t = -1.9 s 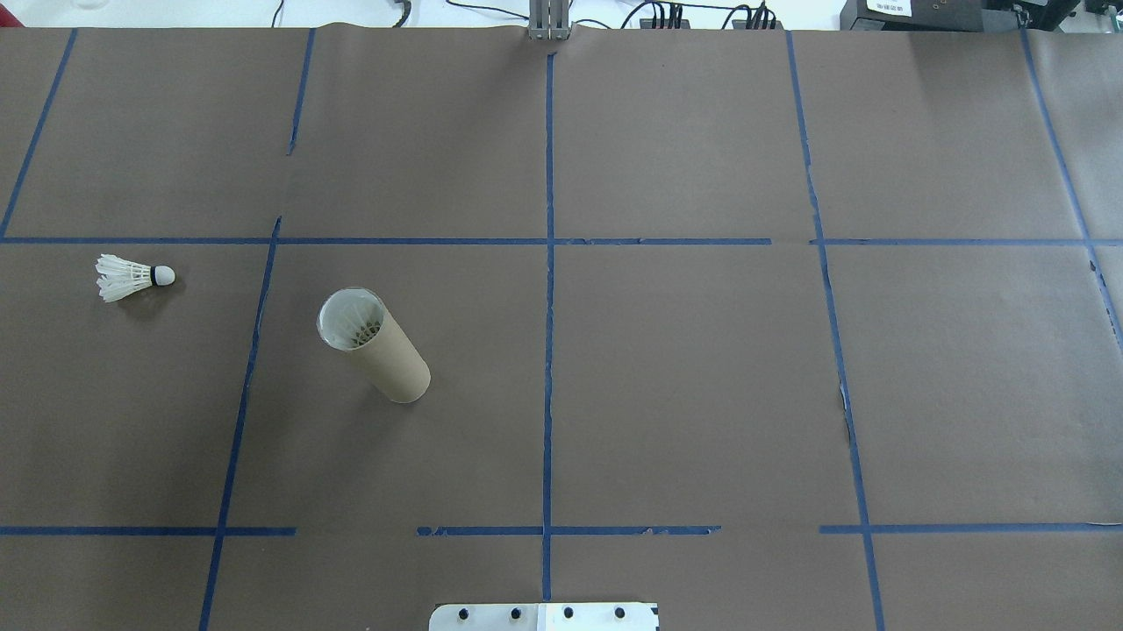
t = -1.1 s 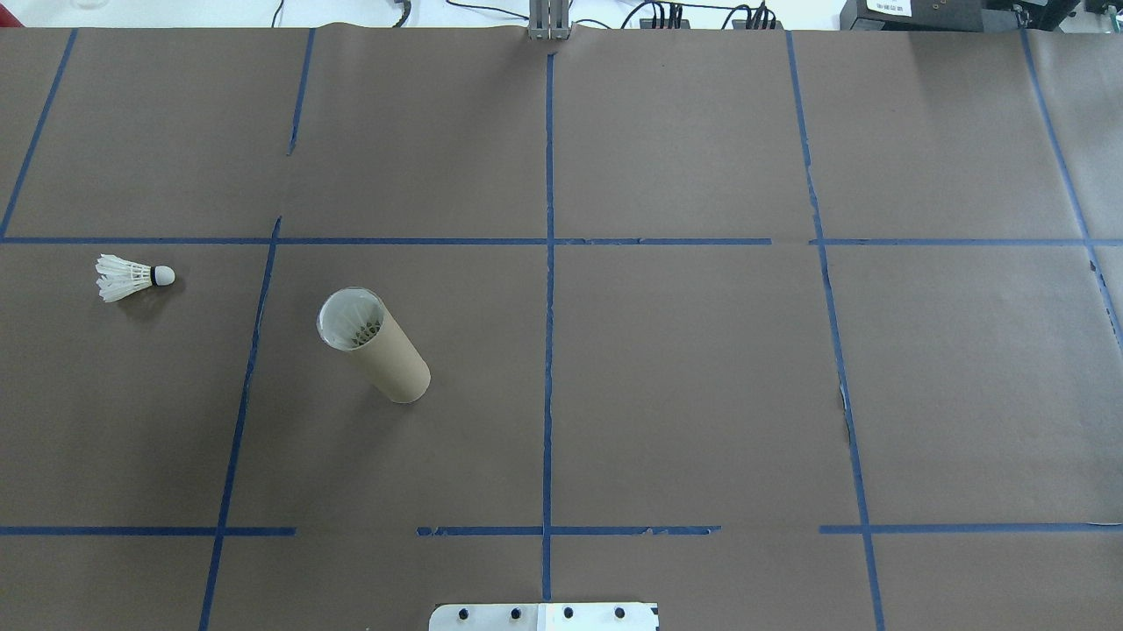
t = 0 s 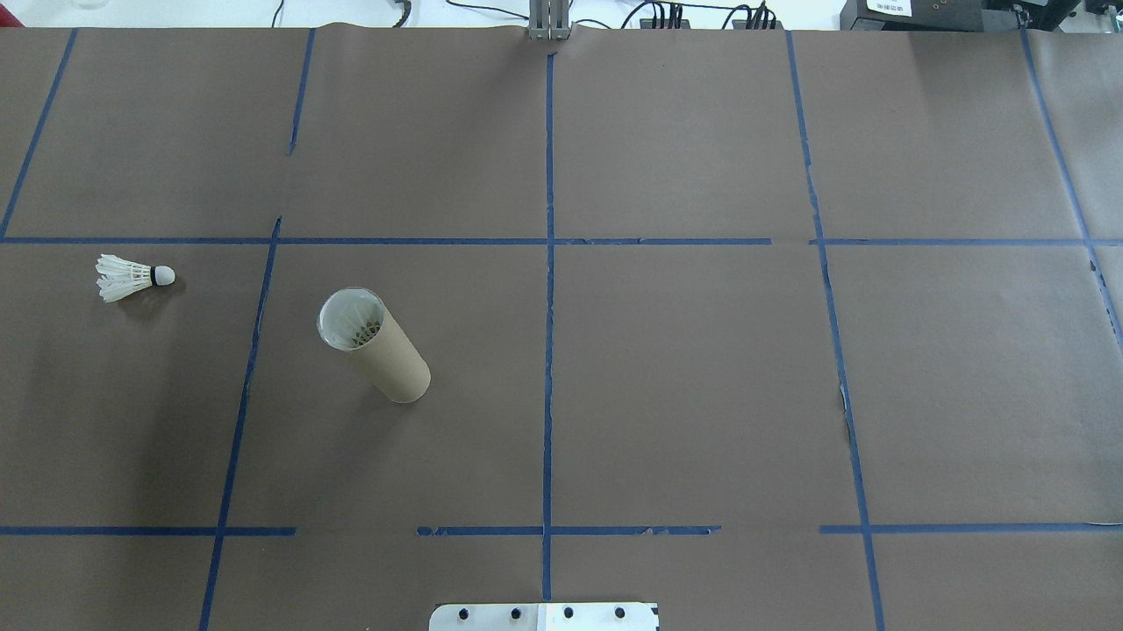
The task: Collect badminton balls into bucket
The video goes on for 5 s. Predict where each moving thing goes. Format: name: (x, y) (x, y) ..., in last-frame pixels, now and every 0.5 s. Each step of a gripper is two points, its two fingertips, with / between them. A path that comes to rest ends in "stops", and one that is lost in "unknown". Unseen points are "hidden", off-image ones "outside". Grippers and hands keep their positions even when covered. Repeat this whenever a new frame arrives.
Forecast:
white badminton shuttlecock: (133, 277) (133, 277) (133, 277) (133, 277) (133, 277) (133, 277) (134, 277) (139, 275) (154, 264) (191, 236) (224, 217)
black robot gripper: outside outside outside (46, 226)/(2, 244) (86, 236)/(42, 253) (130, 257)/(89, 270) (148, 271)/(125, 276) (151, 267)/(136, 272) (167, 254)/(159, 259) (213, 223)/(205, 227) (255, 203)/(247, 205)

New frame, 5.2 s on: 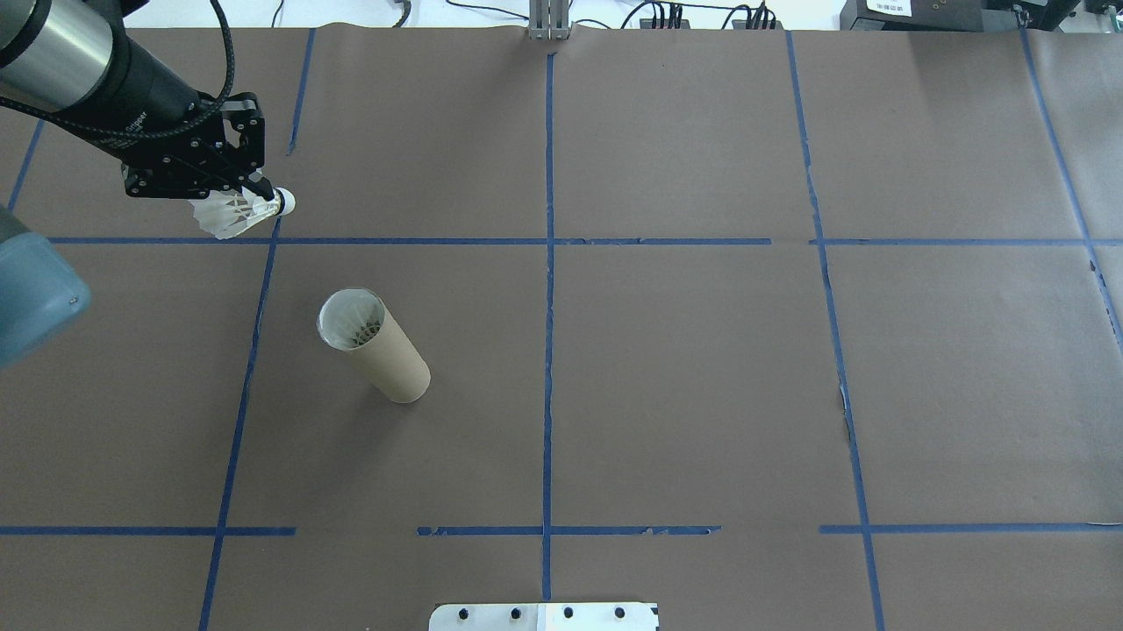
white badminton shuttlecock: (239, 209) (266, 251) (288, 293) (298, 294) (309, 294) (349, 317) stops
black robot gripper: (274, 195)/(265, 196) (309, 243)/(297, 245) (331, 287)/(318, 289) (342, 287)/(330, 293) (353, 287)/(341, 293) (377, 285)/(317, 301) (368, 247)/(259, 271) (234, 145)/(123, 149) outside outside outside

